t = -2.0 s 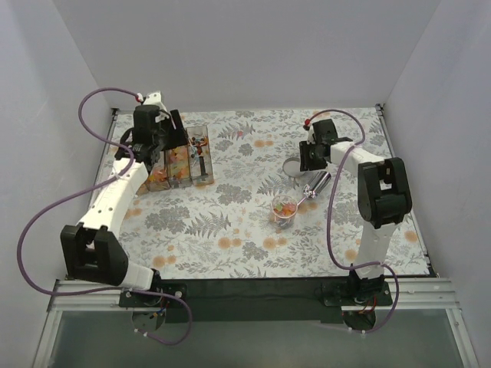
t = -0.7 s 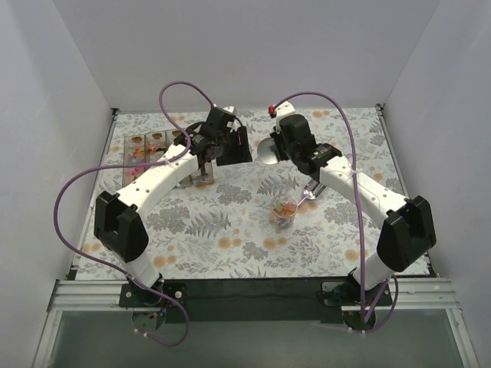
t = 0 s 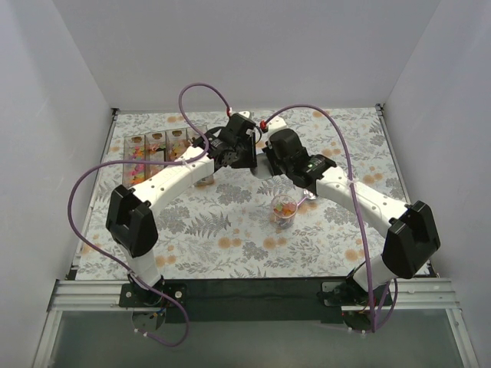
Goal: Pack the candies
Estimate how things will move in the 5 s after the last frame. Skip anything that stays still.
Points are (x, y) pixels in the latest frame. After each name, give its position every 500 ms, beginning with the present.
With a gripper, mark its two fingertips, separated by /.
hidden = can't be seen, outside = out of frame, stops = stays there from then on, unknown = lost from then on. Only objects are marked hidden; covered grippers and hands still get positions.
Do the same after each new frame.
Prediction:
round metal lid: (262, 166) (262, 172) (262, 178) (247, 157) (243, 140) (244, 140) (244, 140) (247, 143) (248, 144) (251, 147) (254, 149)
robot's left gripper: (248, 164)/(255, 163) (250, 168)/(252, 168) (249, 177)/(250, 177) (239, 166)/(239, 165) (238, 151)/(238, 150) (239, 149)/(240, 148) (240, 151)/(241, 150) (245, 152)/(245, 151) (247, 153)/(247, 152) (247, 155)/(248, 155) (251, 157)/(251, 156)
robot's right gripper: (276, 159)/(276, 159) (275, 161)/(275, 161) (267, 166)/(276, 162) (273, 164)/(289, 156) (255, 155)/(264, 139) (254, 152)/(257, 131) (252, 151)/(252, 128) (249, 152)/(247, 128) (249, 156)/(245, 132) (251, 159)/(252, 137) (254, 152)/(266, 143)

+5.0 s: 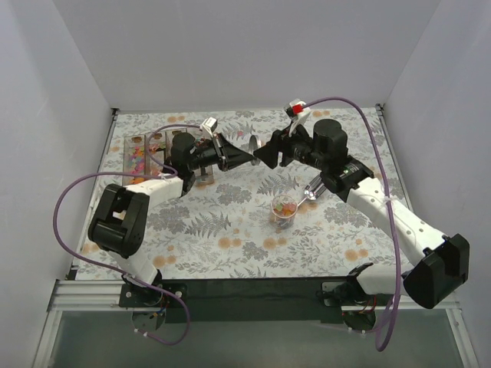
round metal lid: (255, 149) (261, 155) (265, 159) (271, 166) (280, 180) (290, 191) (289, 197) (285, 203) (287, 204) stops
robot's left gripper: (253, 157)/(253, 157) (257, 162)/(258, 161) (260, 168)/(261, 166) (259, 173)/(262, 164) (221, 174)/(230, 167) (191, 200)/(203, 195) (184, 201)/(197, 197) stops
robot's right gripper: (254, 151)/(266, 143) (263, 148)/(267, 146) (266, 153)/(268, 152) (278, 157)/(280, 156) (289, 179)/(290, 177) (286, 193)/(287, 191) (279, 202)/(280, 200) (277, 207)/(278, 205) (278, 209)/(279, 207) stops

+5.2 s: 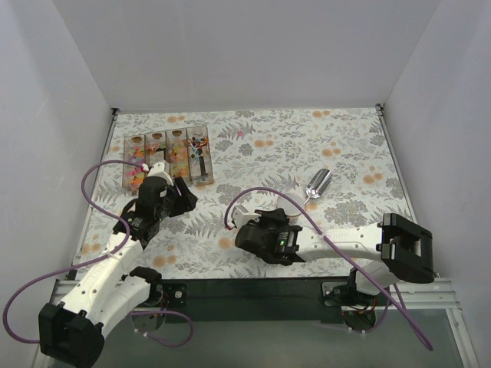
round metal lid: (290, 205) (286, 206) (282, 208) (271, 222) (256, 232) hidden hidden hidden (257, 196) (259, 200) (261, 203)
robot's left gripper: (182, 201)/(195, 197) (182, 201)/(195, 197) (183, 201)/(196, 197) (183, 201)/(196, 197) (184, 201)/(196, 197) (184, 202)/(197, 198) (186, 203)/(199, 200) (188, 204)/(201, 201) (205, 207)/(217, 204) (235, 197)/(244, 187) (253, 200)/(261, 194)
robot's right gripper: (279, 212)/(279, 210) (278, 211)/(279, 209) (275, 215)/(276, 212) (277, 208)/(280, 205) (275, 211)/(283, 204) (250, 251)/(255, 243) (247, 249)/(250, 244) (245, 244)/(245, 244) (249, 203)/(249, 203) (254, 210)/(254, 210) (256, 212)/(256, 212)

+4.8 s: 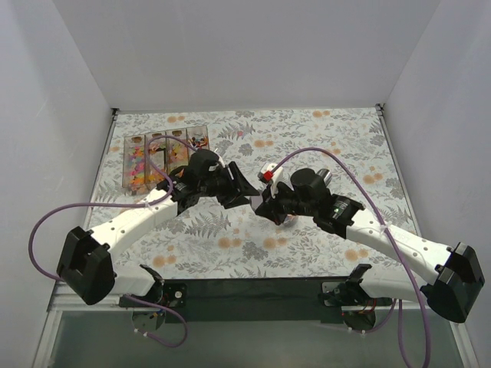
round metal lid: (261, 203) (261, 203) (262, 202) (253, 194) (246, 186) (245, 179) (245, 173) hidden hidden (265, 181) (265, 183)
clear jar of candies: (288, 208) (288, 208) (288, 208) (288, 208) (287, 206) (276, 198) (266, 192) hidden hidden (265, 189) (264, 189)
robot's left gripper: (249, 201)/(259, 193) (254, 200)/(260, 196) (255, 201)/(257, 200) (251, 200)/(254, 198) (237, 183)/(241, 182) (233, 173)/(236, 173) (240, 172)/(244, 173) (252, 166)/(255, 169) (263, 178)/(265, 180) (271, 182)/(272, 185) (269, 183)/(270, 186)
robot's right gripper: (255, 211)/(255, 211) (257, 211)/(257, 211) (258, 213)/(258, 213) (262, 214)/(269, 205) (299, 207)/(307, 202) (288, 218)/(293, 216) (266, 203)/(270, 200) (293, 204)/(305, 202) (308, 209)/(325, 210) (302, 215)/(308, 216) (286, 212)/(290, 213)

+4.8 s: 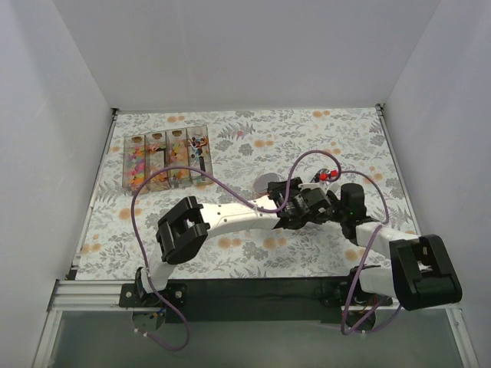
round metal lid: (266, 183) (262, 182) (258, 182) (254, 182) (252, 180) (250, 180) (251, 180) (253, 183) (255, 186) (255, 188) (252, 189)
clear jar of candies: (265, 189) (261, 189) (257, 189) (254, 188) (252, 187) (250, 186) (251, 187) (253, 190) (255, 193) stops
robot's left gripper: (270, 183)/(272, 186) (266, 184)/(268, 187) (263, 184)/(264, 187) (260, 184)/(260, 186) (258, 182)/(259, 184) (255, 181)/(256, 184) (256, 182)/(257, 185) (259, 185)/(260, 188) (261, 187)/(262, 190) (261, 191)/(262, 194) (260, 191)/(261, 194)
robot's right gripper: (291, 212)/(295, 213) (280, 208)/(283, 209) (281, 210)/(283, 211) (282, 215)/(285, 216) (284, 219)/(286, 220) (284, 218)/(287, 219) (285, 220)/(287, 220) (284, 220)/(287, 222) (283, 218)/(286, 219) (279, 221)/(281, 223) (270, 218)/(272, 220)

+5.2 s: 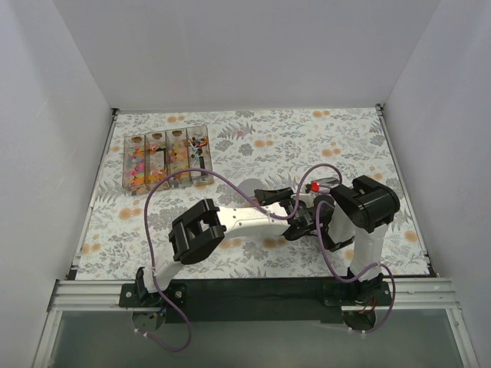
round metal lid: (251, 189) (257, 190) (260, 191) (261, 191) (238, 186) (226, 184) (226, 184) (227, 184) (229, 170) (236, 161) (247, 169)
clear jar of candies: (252, 195) (257, 197) (260, 198) (261, 198) (262, 201) stops
robot's left gripper: (257, 191)/(258, 193) (259, 192)/(260, 194) (266, 193)/(267, 196) (267, 193)/(268, 196) (266, 197)/(268, 201) (265, 188)/(273, 196) (217, 177)/(228, 180) (232, 189)/(239, 190) (238, 186)/(239, 186) (242, 143)/(243, 142) (252, 164)/(253, 163)
robot's right gripper: (267, 214)/(268, 216) (270, 214)/(272, 216) (287, 212)/(289, 215) (301, 196)/(304, 200) (311, 192)/(315, 194) (313, 202)/(320, 203) (309, 213)/(321, 212) (310, 220)/(323, 220) (310, 218)/(322, 217) (281, 187)/(293, 180) (258, 176)/(269, 167)

